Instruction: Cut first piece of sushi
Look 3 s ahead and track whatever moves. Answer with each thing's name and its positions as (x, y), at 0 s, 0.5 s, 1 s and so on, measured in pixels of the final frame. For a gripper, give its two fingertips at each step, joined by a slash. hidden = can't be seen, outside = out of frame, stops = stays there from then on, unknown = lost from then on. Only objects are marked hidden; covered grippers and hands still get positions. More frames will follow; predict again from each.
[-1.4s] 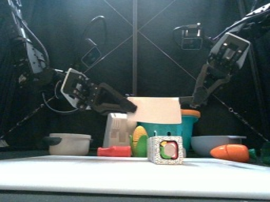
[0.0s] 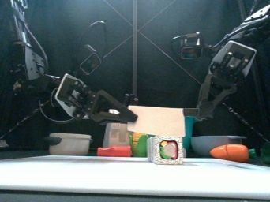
toy cleaver with black handle: (162, 120) (162, 121) (162, 122) (162, 129) (160, 136) (157, 140) (155, 143)
left gripper: (137, 118)/(135, 119) (137, 121)/(135, 122) (137, 124)/(135, 125) (136, 131)/(134, 132) (135, 139)/(133, 140) (133, 147)/(131, 147) (132, 151)/(130, 151)
right gripper: (201, 119)/(199, 116) (202, 119)/(199, 116) (202, 119)/(199, 116) (203, 127)/(200, 124) (201, 133)/(198, 130) (196, 135)/(194, 132) (194, 137)/(192, 134)

